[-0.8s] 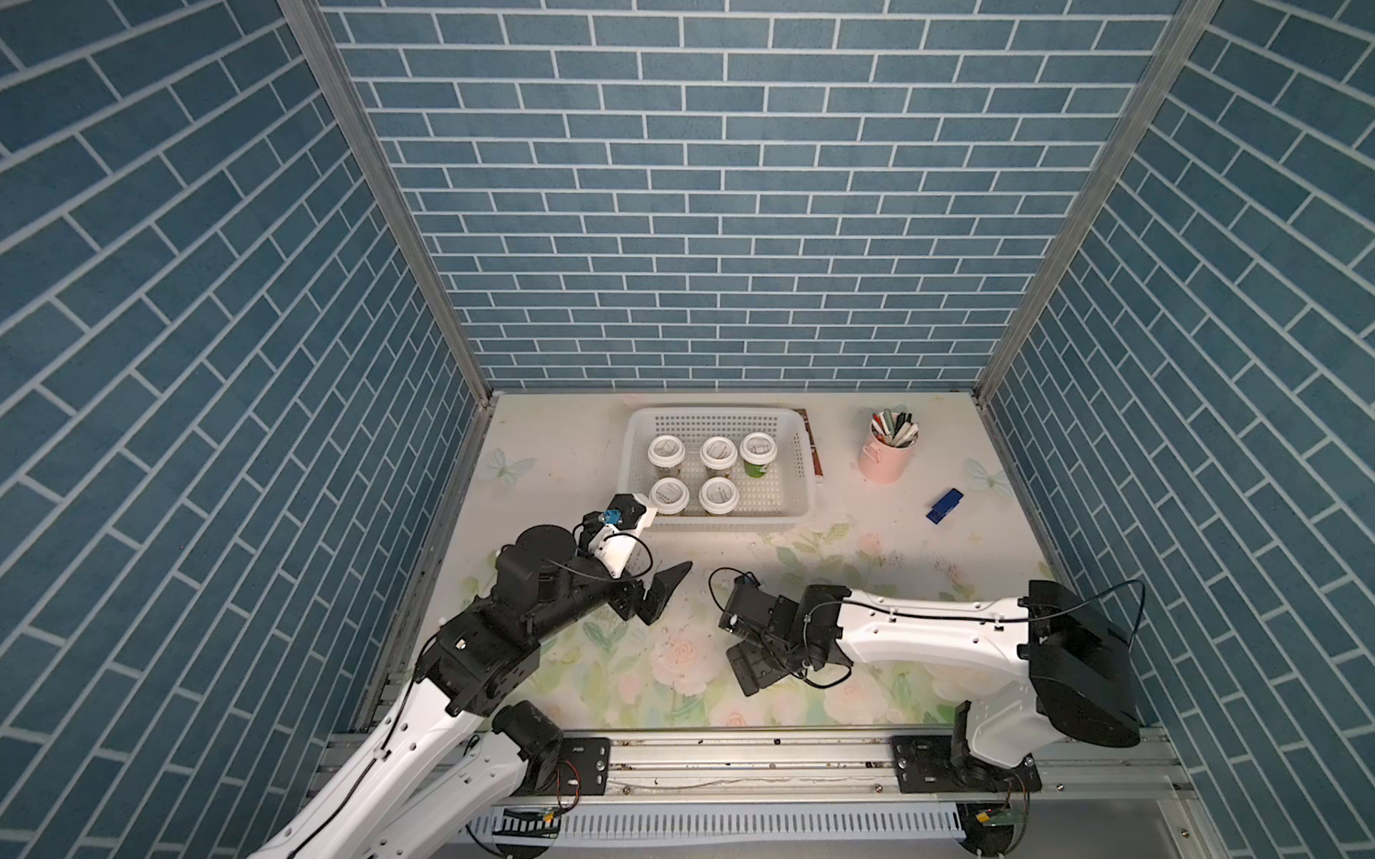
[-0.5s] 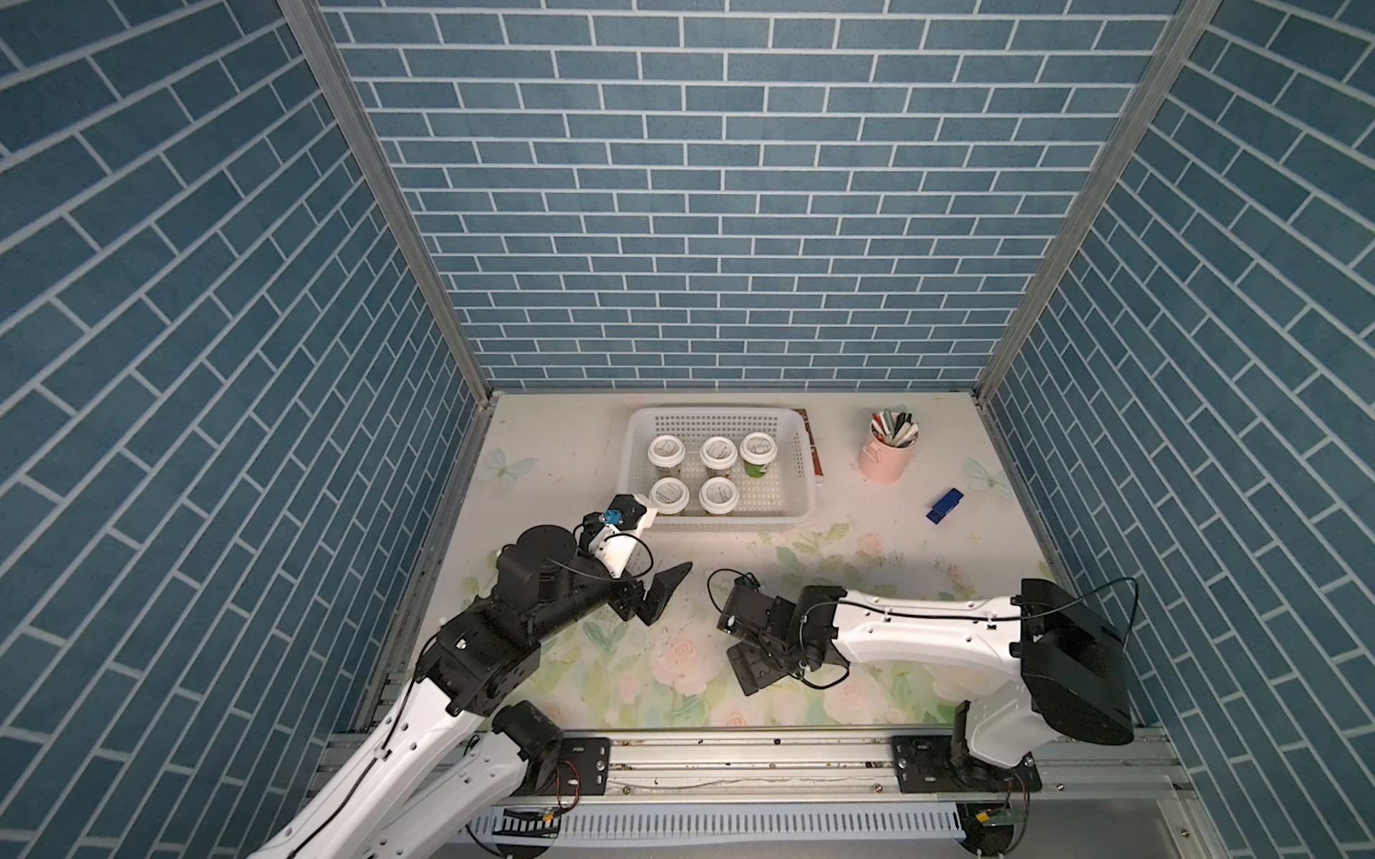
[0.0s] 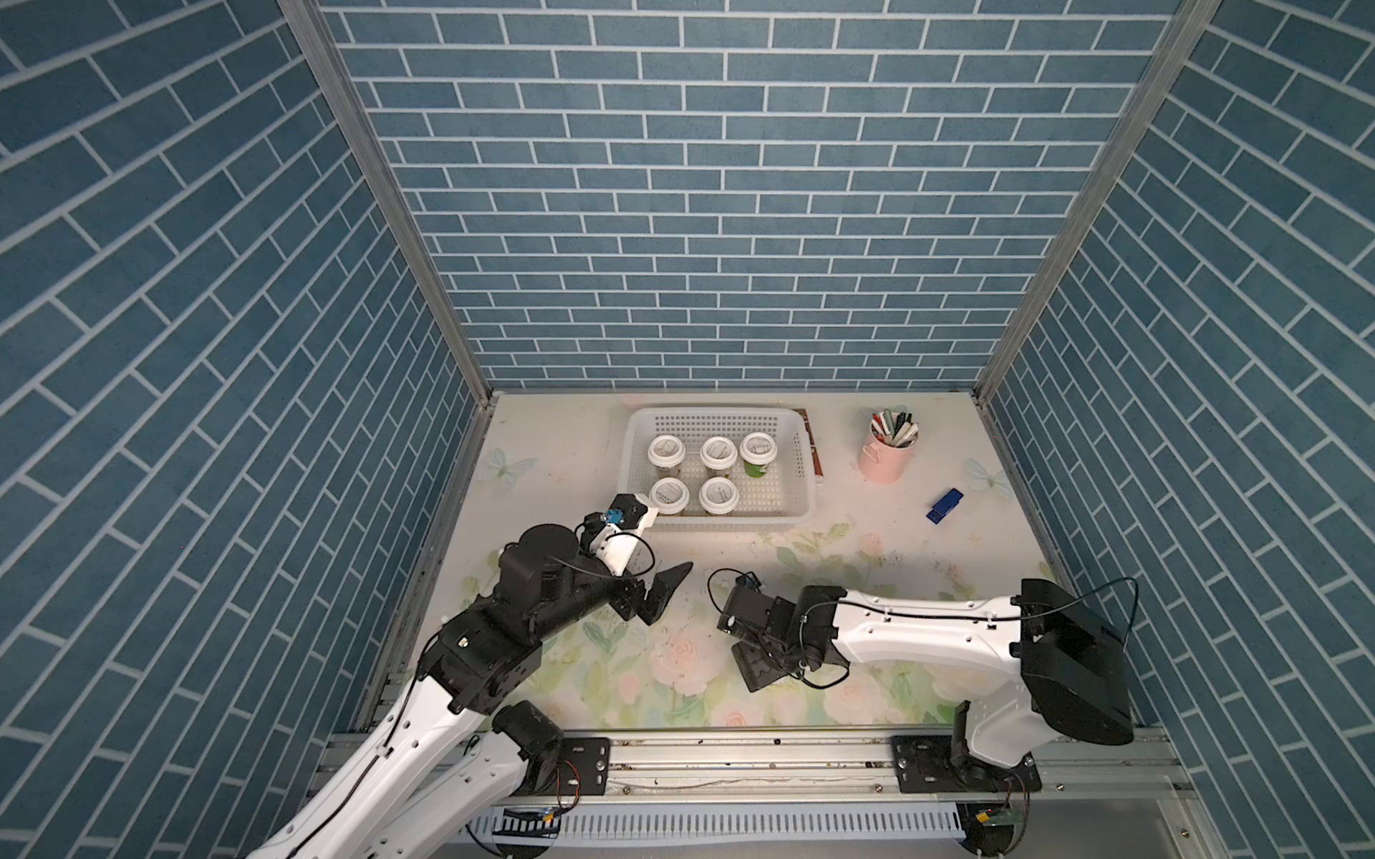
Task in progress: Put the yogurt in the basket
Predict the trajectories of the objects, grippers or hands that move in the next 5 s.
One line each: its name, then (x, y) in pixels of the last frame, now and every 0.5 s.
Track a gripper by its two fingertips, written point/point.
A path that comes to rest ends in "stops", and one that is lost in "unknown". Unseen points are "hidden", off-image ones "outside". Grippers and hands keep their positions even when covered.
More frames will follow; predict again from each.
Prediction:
robot's right gripper: (745, 668)/(785, 648) (749, 652)/(789, 633) (752, 576)/(794, 562) (754, 501)/(793, 487) (756, 480)/(792, 466) (750, 484)/(783, 470) (744, 486)/(776, 473) stops

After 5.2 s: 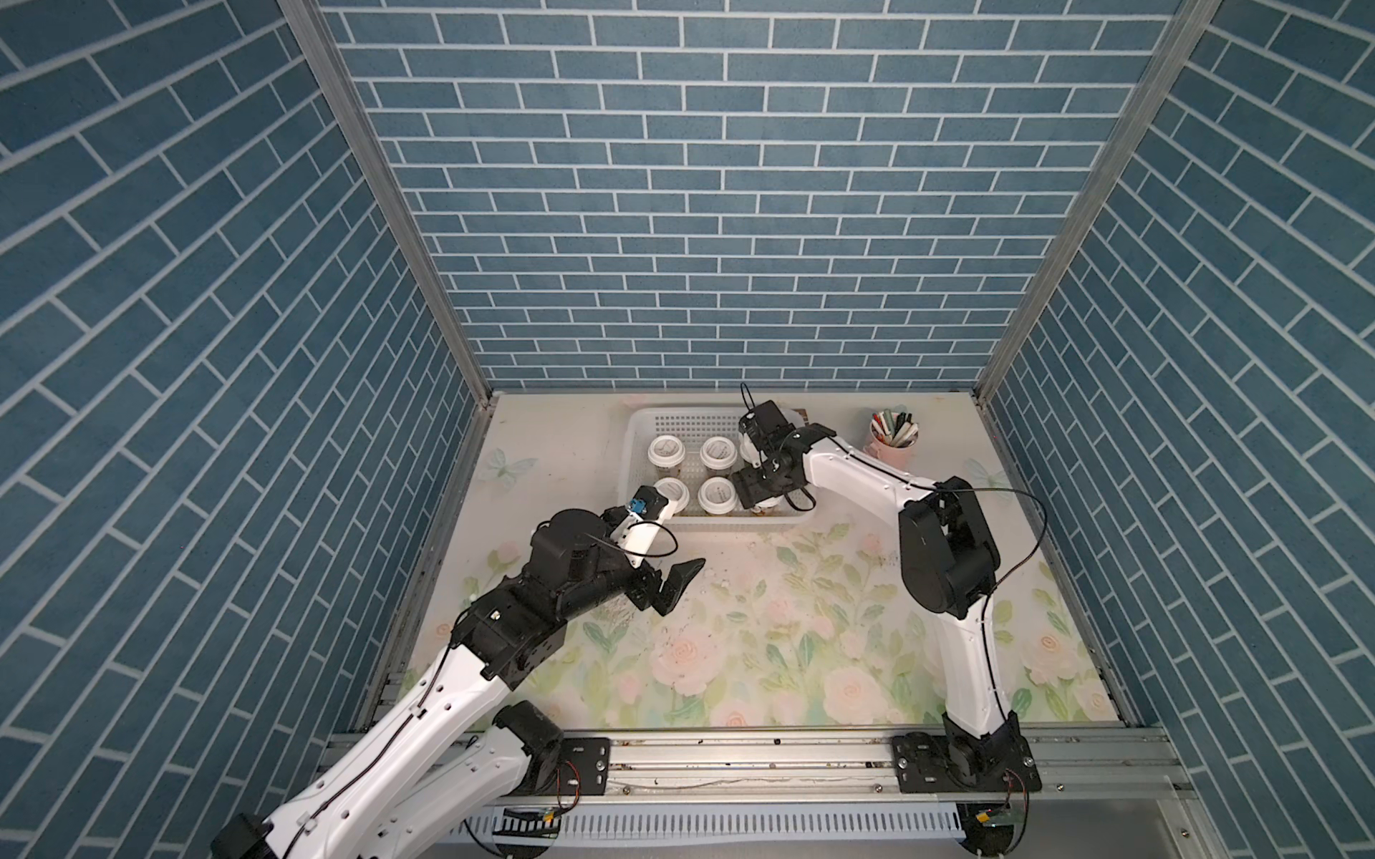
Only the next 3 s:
robot's left gripper: (659, 520)/(704, 563) (659, 521)/(704, 562) (628, 491)/(685, 516) (540, 432)/(614, 430) (518, 492)/(580, 486) (543, 514)/(594, 513) (543, 512)/(596, 514)
robot's right gripper: (742, 495)/(779, 480) (745, 471)/(784, 455) (792, 450)/(840, 436) (898, 507)/(958, 508) (914, 536)/(972, 542) (899, 514)/(952, 513) (908, 501)/(960, 500)

